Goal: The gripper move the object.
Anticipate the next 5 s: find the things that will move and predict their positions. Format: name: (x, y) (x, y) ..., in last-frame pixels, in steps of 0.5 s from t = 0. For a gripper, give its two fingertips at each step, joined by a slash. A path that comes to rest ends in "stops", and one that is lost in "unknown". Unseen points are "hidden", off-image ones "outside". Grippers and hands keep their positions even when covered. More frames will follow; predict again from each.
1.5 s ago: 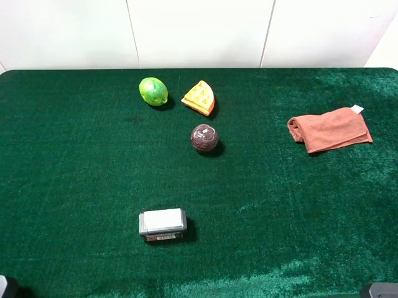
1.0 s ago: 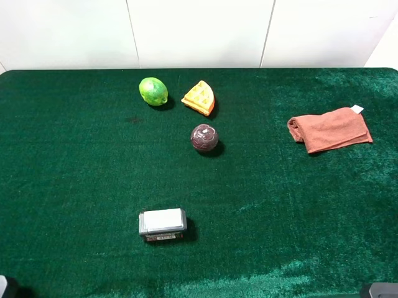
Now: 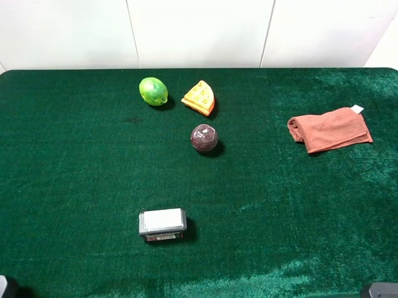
black robot gripper: outside outside outside (370, 74)/(397, 84) (353, 84)/(395, 93) (332, 101)/(377, 111) (319, 115)/(360, 126) (313, 123)/(353, 134) (319, 123)/(349, 131) (328, 123)/(345, 127) (338, 119)/(345, 121)

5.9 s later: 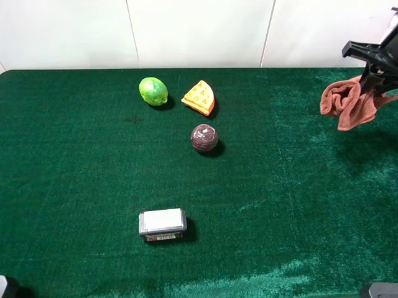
salmon-orange cloth: (353, 102) (347, 96) (309, 101) (261, 120) (211, 136) (160, 142) (109, 165) (67, 187) (50, 209) (65, 209) (78, 209)
black robot gripper: (362, 94)/(369, 96) (356, 84)/(363, 85) (317, 84)/(324, 86) (267, 102)/(275, 103) (216, 120)/(224, 120) (164, 128)/(171, 126) (112, 151)/(119, 148) (69, 171)/(76, 167) (52, 194)/(59, 190) (64, 197)/(72, 193) (76, 199)/(83, 195)

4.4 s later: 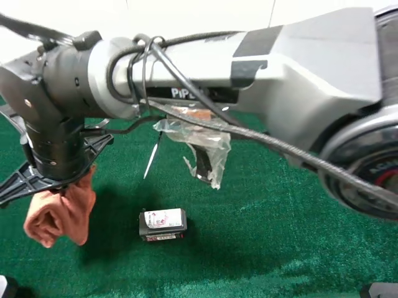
salmon-orange cloth: (62, 209) (78, 209) (78, 211) (78, 214) (79, 211) (79, 207) stops
black robot gripper: (62, 197)/(69, 193) (75, 199)/(82, 195) (76, 201)/(83, 197) (72, 209)/(93, 193) (65, 208)/(99, 181) (59, 207)/(105, 170) (62, 188)/(115, 145) (68, 162)/(126, 116) (138, 141)/(197, 98) (235, 124)/(294, 88) (339, 134)/(394, 106)

